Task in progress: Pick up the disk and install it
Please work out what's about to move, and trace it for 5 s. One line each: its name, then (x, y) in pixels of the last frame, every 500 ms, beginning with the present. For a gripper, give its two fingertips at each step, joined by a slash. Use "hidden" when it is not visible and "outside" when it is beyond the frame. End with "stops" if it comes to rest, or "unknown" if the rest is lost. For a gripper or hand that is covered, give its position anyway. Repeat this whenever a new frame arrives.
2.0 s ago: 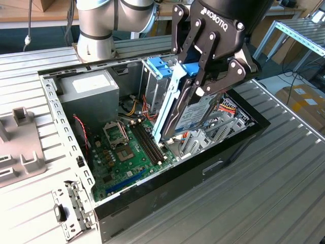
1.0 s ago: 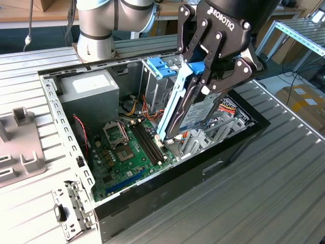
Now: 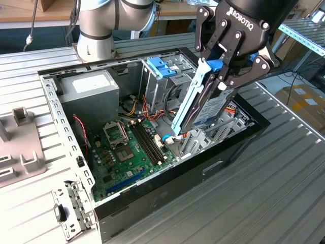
hard disk in blue caddy: (214, 94) (218, 93) (222, 92) (225, 93) (227, 93) (230, 93) (232, 93) (234, 94) (237, 94) (242, 94) (246, 94)
gripper: (202, 84)/(212, 96) (207, 83)/(217, 95) (210, 83)/(220, 94) (213, 83)/(223, 95) (215, 83)/(226, 95) (218, 83)/(229, 95) (221, 83)/(231, 95) (223, 84)/(234, 95) (227, 84)/(237, 95) (232, 84)/(242, 95) (238, 84)/(249, 95)

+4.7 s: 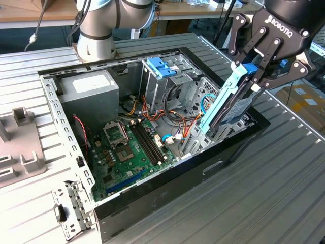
hard disk in blue caddy: (243, 95) (248, 94) (253, 93) (256, 93) (255, 93) (254, 93) (252, 93) (249, 91) (248, 91) (243, 90) (239, 90)
gripper: (233, 84)/(244, 95) (240, 84)/(250, 94) (244, 83)/(255, 93) (248, 82)/(258, 92) (249, 83)/(260, 93) (248, 85)/(258, 95) (245, 84)/(255, 94) (242, 81)/(252, 91) (240, 81)/(250, 91) (236, 80)/(245, 90) (232, 80)/(241, 89)

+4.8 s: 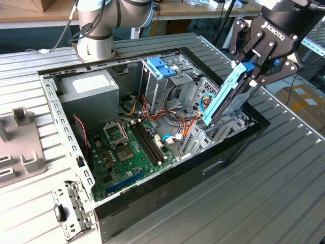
hard disk in blue caddy: (240, 89) (237, 90) (235, 90) (233, 90) (232, 91) (233, 94) (235, 97) stops
gripper: (234, 80)/(243, 90) (229, 79)/(238, 89) (227, 79)/(236, 89) (226, 81)/(235, 90) (225, 82)/(235, 92) (229, 87)/(238, 96) (229, 89)/(238, 98) (228, 90)/(238, 99) (229, 89)/(238, 98) (230, 87)/(239, 97) (229, 86)/(239, 96)

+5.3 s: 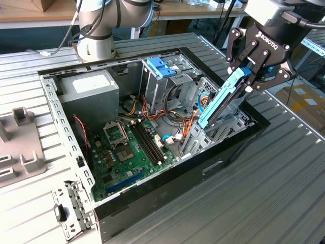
hard disk in blue caddy: (236, 95) (235, 95) (234, 96) (233, 96) (232, 97) (232, 99) (232, 99) (228, 105) (221, 113) (215, 122) (208, 130)
gripper: (229, 85)/(238, 95) (230, 85)/(239, 94) (229, 85)/(238, 94) (229, 86)/(238, 96) (228, 88)/(237, 97) (227, 90)/(235, 99) (227, 91)/(235, 100) (227, 91)/(235, 100) (226, 89)/(237, 101) (226, 89)/(236, 101) (228, 93)/(232, 98)

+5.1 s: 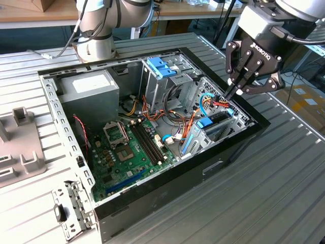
gripper: (228, 94)/(232, 98) (229, 97)/(229, 97) (228, 99)/(229, 99) (229, 99)/(229, 99) (228, 97)/(229, 97) (226, 94)/(227, 94) (225, 97)/(226, 97) (225, 99)/(225, 99) (225, 100)/(225, 100) stops

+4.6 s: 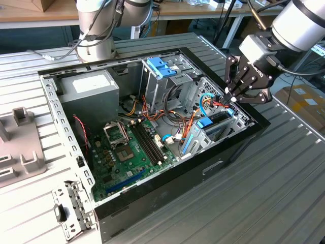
gripper: (226, 101)/(226, 101) (226, 102)/(226, 102) (225, 104)/(225, 104) (224, 106)/(224, 106) (224, 107)/(224, 107) (223, 107)/(223, 107) (223, 108)/(223, 108) (222, 109)/(223, 109) (223, 112)/(223, 112) (223, 113)/(223, 113) (223, 114)/(223, 115)

